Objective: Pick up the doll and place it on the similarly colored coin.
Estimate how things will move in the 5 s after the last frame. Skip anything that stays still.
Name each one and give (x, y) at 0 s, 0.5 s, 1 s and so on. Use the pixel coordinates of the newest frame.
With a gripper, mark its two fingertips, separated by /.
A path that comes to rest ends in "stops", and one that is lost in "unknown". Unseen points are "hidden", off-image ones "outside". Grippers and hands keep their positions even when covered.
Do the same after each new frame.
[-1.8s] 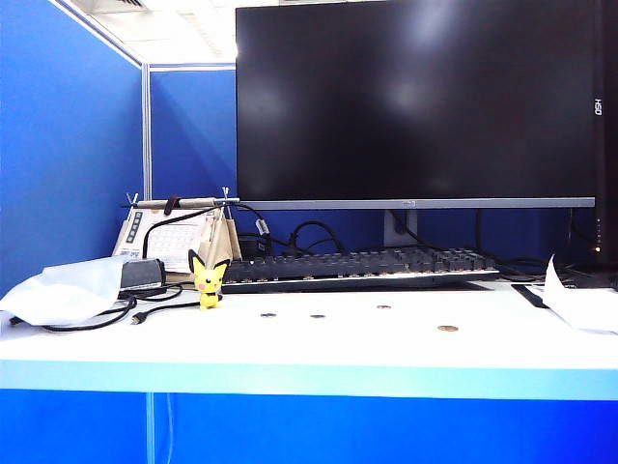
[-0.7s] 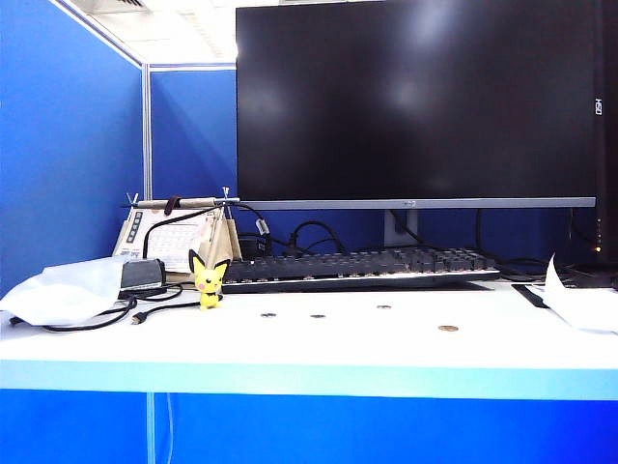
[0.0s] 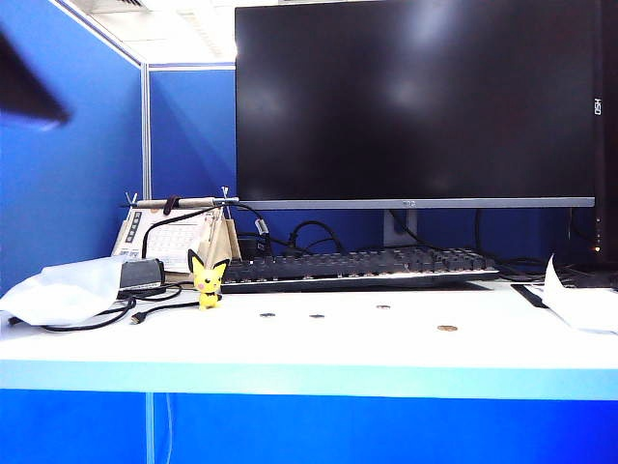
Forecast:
robot's left gripper: (62, 114)/(73, 112) (13, 108)/(26, 108) (52, 190)/(62, 188) (59, 205)/(75, 199) (124, 220)/(177, 194) (137, 231)/(186, 201) (139, 218)/(188, 198) (146, 234)/(197, 221) (166, 271)/(215, 268) (188, 274)/(234, 267) (203, 286)/(247, 279)
robot's right gripper: outside outside outside outside outside (603, 84)/outside (539, 116)/(567, 133) (438, 136)/(462, 150) (437, 147)/(460, 162) (447, 157)/(469, 175) (449, 160)/(472, 177)

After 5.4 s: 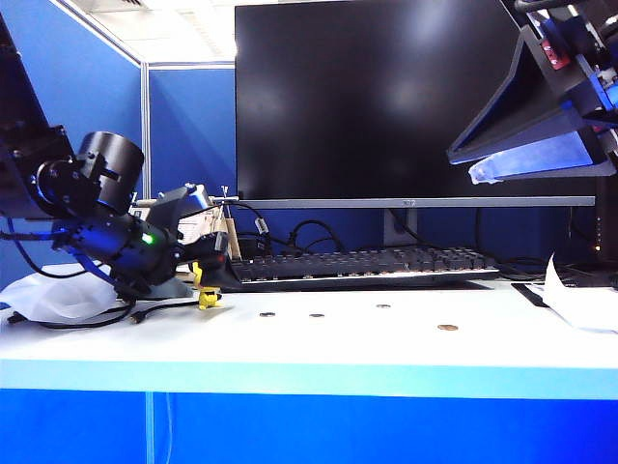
yellow Pichu doll: (209, 280) (211, 281) (215, 282) (249, 271) (349, 234) (421, 210) (438, 243) (445, 274) (449, 289) (447, 298) (445, 297)
robot's left gripper: (206, 291)/(250, 284) (225, 288)/(262, 282) (237, 286)/(249, 285) (246, 264)/(257, 263) (351, 233)/(363, 229) (453, 194)/(469, 189) (455, 269)/(471, 267) (486, 274)/(503, 272) (472, 294)/(489, 293) (468, 297)/(488, 295) (466, 298)/(499, 293)
robot's right gripper: (449, 160)/(472, 176) (449, 160)/(472, 176) (449, 158)/(471, 174) (466, 157)/(489, 172) (513, 113)/(537, 129) (540, 69)/(563, 87) (544, 77)/(568, 96) (544, 94)/(568, 112) stops

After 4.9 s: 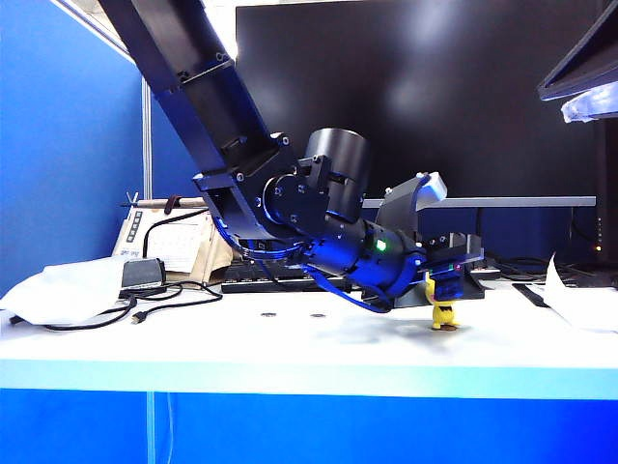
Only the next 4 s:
robot's left gripper: (466, 298)/(500, 294) (466, 293)/(509, 286) (434, 225)/(471, 214) (285, 73)/(314, 58) (101, 79)/(142, 65) outside/(10, 173) outside outside outside
robot's right gripper: (544, 94)/(568, 112) (544, 94)/(568, 112) (544, 94)/(568, 112) (584, 67)/(613, 80) outside outside outside stops

